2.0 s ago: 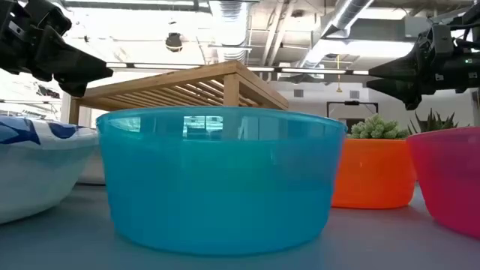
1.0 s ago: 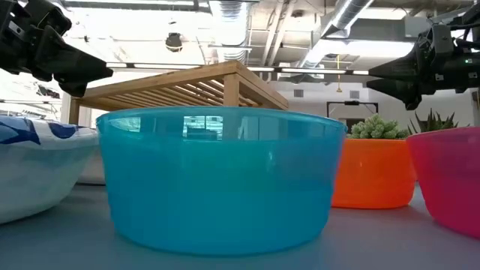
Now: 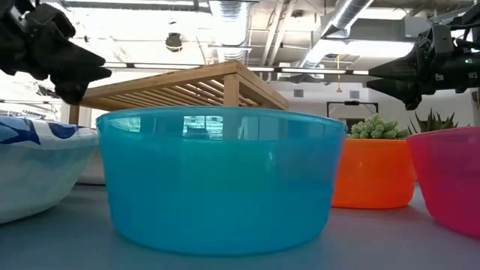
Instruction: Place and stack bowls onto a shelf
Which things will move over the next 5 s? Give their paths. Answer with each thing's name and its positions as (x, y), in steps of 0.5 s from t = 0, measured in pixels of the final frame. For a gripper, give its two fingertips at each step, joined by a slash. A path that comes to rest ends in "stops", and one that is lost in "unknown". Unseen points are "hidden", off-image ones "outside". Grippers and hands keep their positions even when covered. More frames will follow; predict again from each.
white paper bowl with blue pattern: (109, 156) (109, 156) (109, 156) (109, 156) (109, 156) (109, 156) (109, 156) (109, 156) (109, 156) (117, 154) (99, 120)
orange plastic bowl: (365, 173) (365, 173) (365, 173) (365, 173) (365, 173) (365, 173) (365, 173) (365, 173) (365, 173) (377, 173) (383, 173)
robot's left gripper: (108, 72)/(102, 63) (85, 43)/(77, 24) (73, 28)/(66, 10) outside outside (53, 61)/outside (74, 127)/(17, 126) (78, 144)/(28, 146) (64, 154)/(33, 155) (53, 143)/(51, 143) (61, 90)/(61, 90)

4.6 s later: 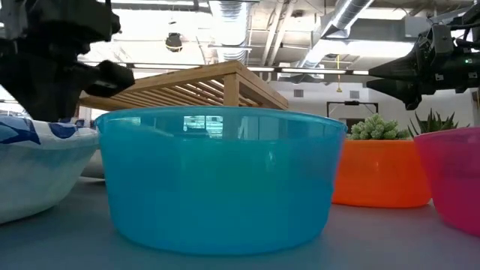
white paper bowl with blue pattern: (119, 153) (94, 111) (118, 50) (176, 4) (214, 3) (227, 42) (232, 57) (236, 60) (239, 63) stops
robot's left gripper: (57, 137)/(56, 137) (58, 75)/(58, 74) outside outside outside (208, 30)/(208, 30) (212, 42)/(212, 42) (219, 46)/(218, 46) (221, 46)/(214, 48) (225, 38)/(212, 41) (230, 7)/(220, 0)

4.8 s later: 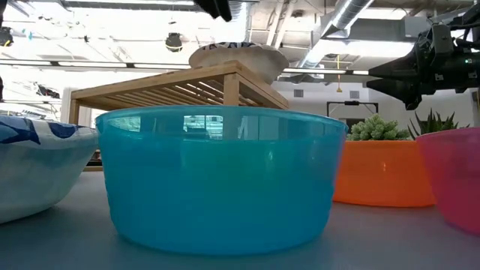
white paper bowl with blue pattern: hidden hidden hidden hidden hidden hidden hidden hidden (26, 135) (57, 63) hidden
robot's left gripper: (229, 19)/(217, 17) outside outside outside (42, 78)/(22, 64) (21, 123)/outside (4, 145)/outside outside outside outside outside
robot's right gripper: (369, 74)/(367, 86) (369, 69)/(367, 88) (373, 65)/(371, 87) outside/(390, 7) outside outside outside outside outside outside outside

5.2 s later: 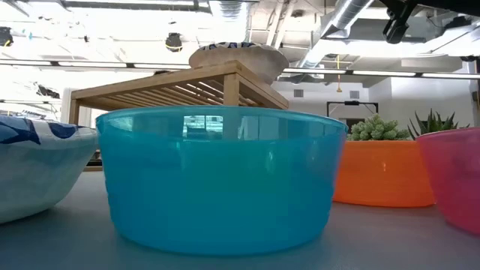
white paper bowl with blue pattern: hidden hidden hidden (242, 21) (237, 38) (238, 53) (241, 62) stops
robot's left gripper: outside outside outside (213, 20)/(213, 20) (209, 31)/(209, 31) (215, 31)/(204, 33) (214, 28)/(199, 31) (203, 13)/(192, 9) outside outside outside

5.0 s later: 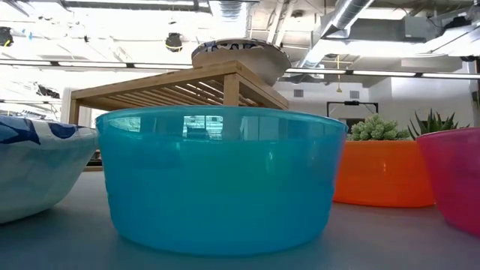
white paper bowl with blue pattern: (19, 167) (19, 167) (19, 167) (19, 167) (19, 167) (33, 168) (64, 169) hidden hidden hidden hidden
blue plastic bowl: (221, 178) (221, 178) (221, 178) (221, 178) (221, 178) (239, 178) (299, 180) (331, 181) (335, 181) stops
robot's left gripper: outside (2, 41)/outside (51, 112)/(12, 90) (55, 137)/(19, 119) (31, 155)/(2, 142) (56, 150)/(55, 149) (78, 140)/(78, 140) (107, 95)/(107, 95) (126, 2)/(126, 2) outside (192, 6)/(192, 6)

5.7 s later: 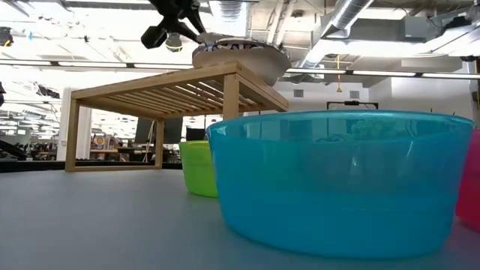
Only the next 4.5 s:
robot's left gripper: (206, 44)/(208, 42) (195, 49)/(207, 36) (122, 13)/outside outside outside outside outside outside outside (45, 51)/(45, 51)

